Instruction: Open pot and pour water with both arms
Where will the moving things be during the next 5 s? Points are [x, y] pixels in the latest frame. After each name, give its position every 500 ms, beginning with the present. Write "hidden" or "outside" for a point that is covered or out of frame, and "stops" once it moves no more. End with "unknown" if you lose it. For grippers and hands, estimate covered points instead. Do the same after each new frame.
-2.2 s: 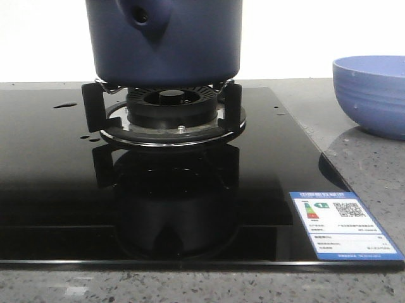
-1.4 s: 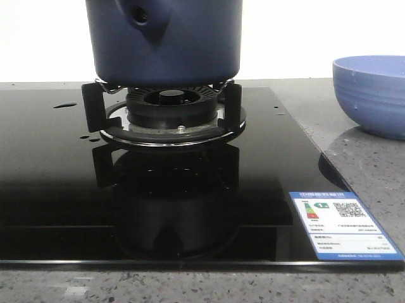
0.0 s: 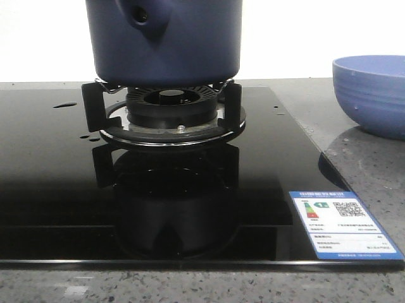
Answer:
light blue bowl: [373, 95] [373, 95] [373, 95] [373, 95] [373, 95] [373, 95] [373, 95] [373, 95] [373, 92] [373, 74] [373, 8]

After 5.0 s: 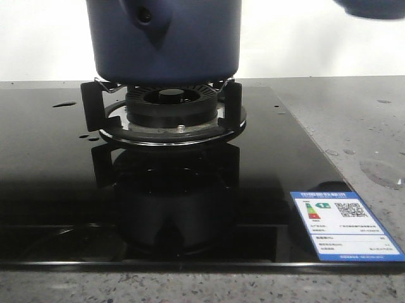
light blue bowl: [373, 8] hidden hidden hidden hidden hidden hidden hidden hidden hidden [378, 32]

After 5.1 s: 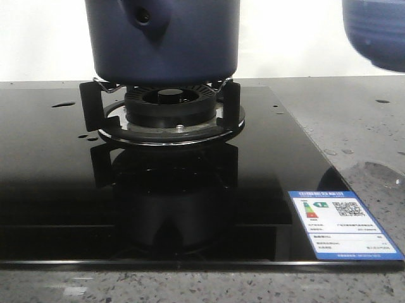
light blue bowl: [378, 32] [377, 63] [376, 87] [378, 89] [379, 91] stops

